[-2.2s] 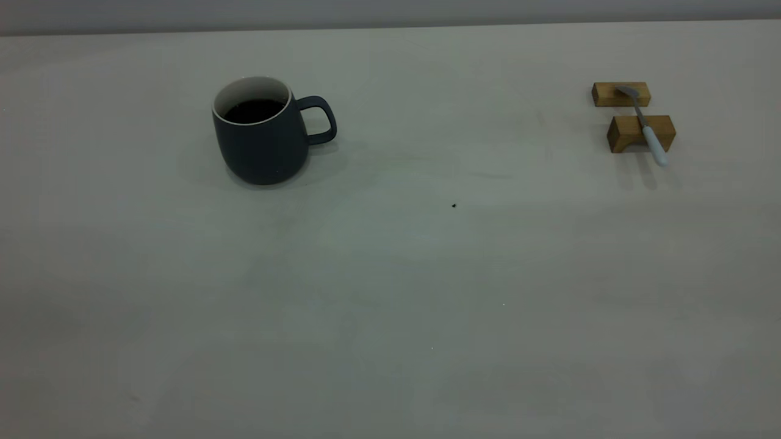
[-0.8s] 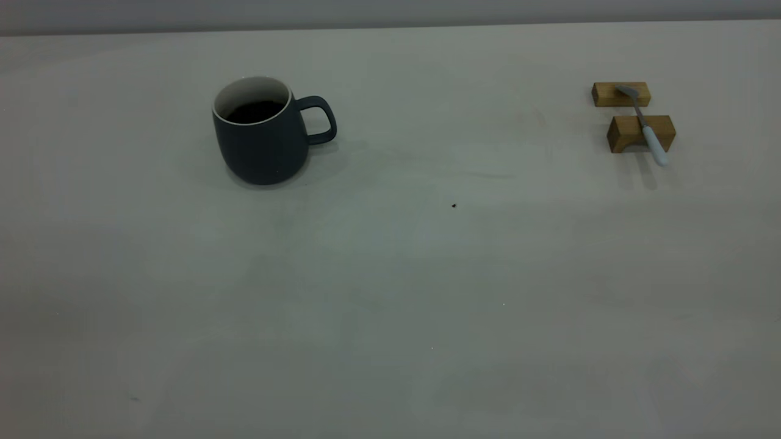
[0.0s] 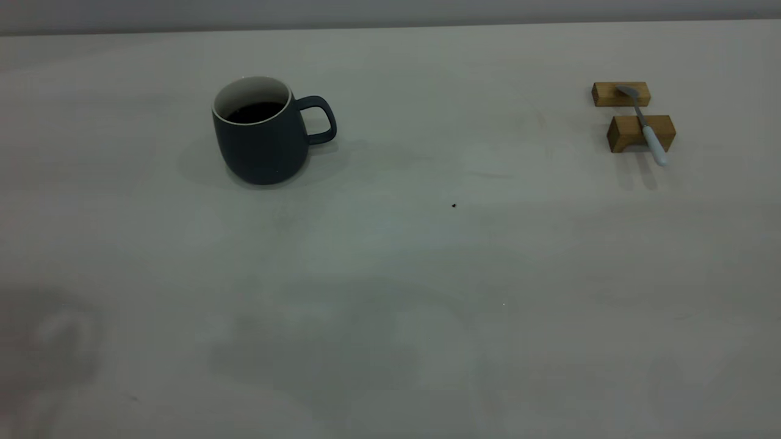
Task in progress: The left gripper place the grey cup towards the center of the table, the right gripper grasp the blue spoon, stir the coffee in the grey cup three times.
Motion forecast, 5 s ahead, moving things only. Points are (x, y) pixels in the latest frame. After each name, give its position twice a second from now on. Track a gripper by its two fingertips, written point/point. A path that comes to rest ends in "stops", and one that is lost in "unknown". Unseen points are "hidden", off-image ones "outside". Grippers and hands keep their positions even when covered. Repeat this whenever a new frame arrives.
dark grey cup of coffee: (270, 130) (270, 130) (270, 130) (272, 131) (338, 134) (428, 129) (459, 134) stops
robot's left gripper: outside (14, 36)/(62, 57) (155, 60)/(163, 92) (205, 117)/(196, 150) (285, 119)/(276, 154) (376, 116)/(373, 153) (389, 122)/(388, 157) outside/(265, 5) outside outside outside

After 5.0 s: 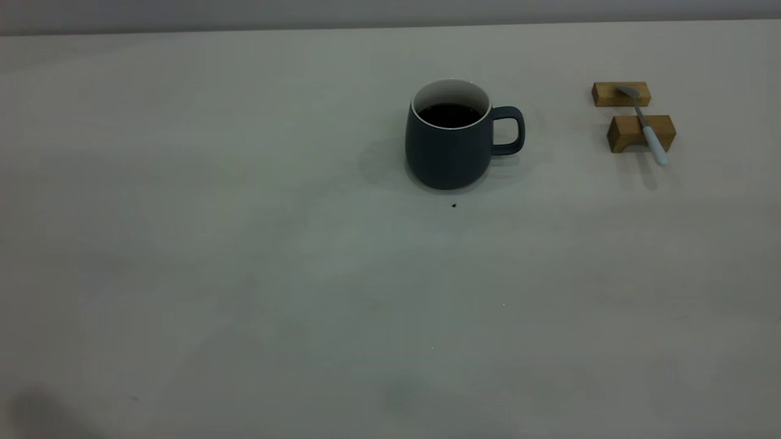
robot's right gripper: outside outside outside outside outside outside (755, 54)/outside (651, 98)/(704, 101) (629, 130)/(678, 130) (626, 150)/(672, 148) (622, 163)/(667, 160)

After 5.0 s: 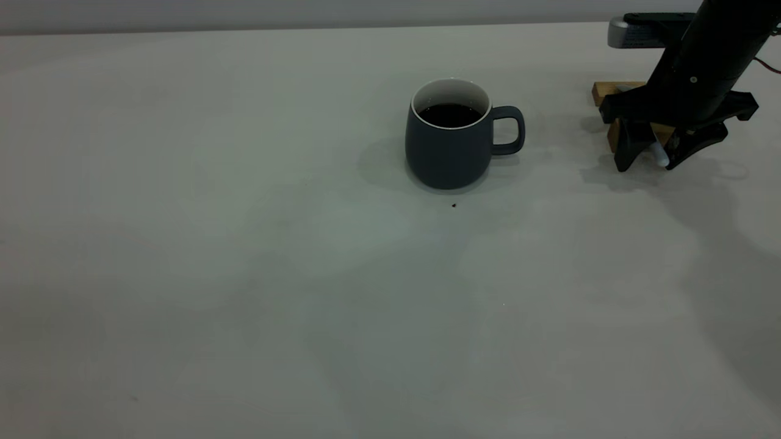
blue-handled spoon: (644, 126) (607, 95) (570, 65) (549, 48) hidden (455, 5) (473, 70) (461, 76) (453, 68) (474, 86) (474, 90)
robot's right gripper: (622, 163)/(667, 160) (638, 161)/(655, 159) (654, 84)/(663, 83) (467, 46)/(474, 55) outside outside (453, 39)/(452, 44) (430, 40)/(428, 47) (440, 33)/(438, 40) (443, 54)/(442, 61) (427, 40)/(426, 46)

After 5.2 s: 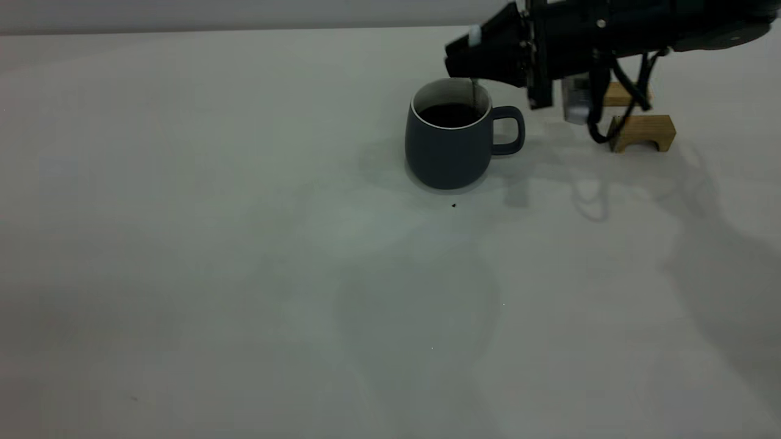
robot's right gripper: (452, 58)/(451, 65) (420, 50)/(419, 57) (441, 48)/(440, 55) (450, 63)/(450, 71) (432, 44)/(431, 50) (434, 41)/(430, 71) outside/(441, 39) outside outside outside outside

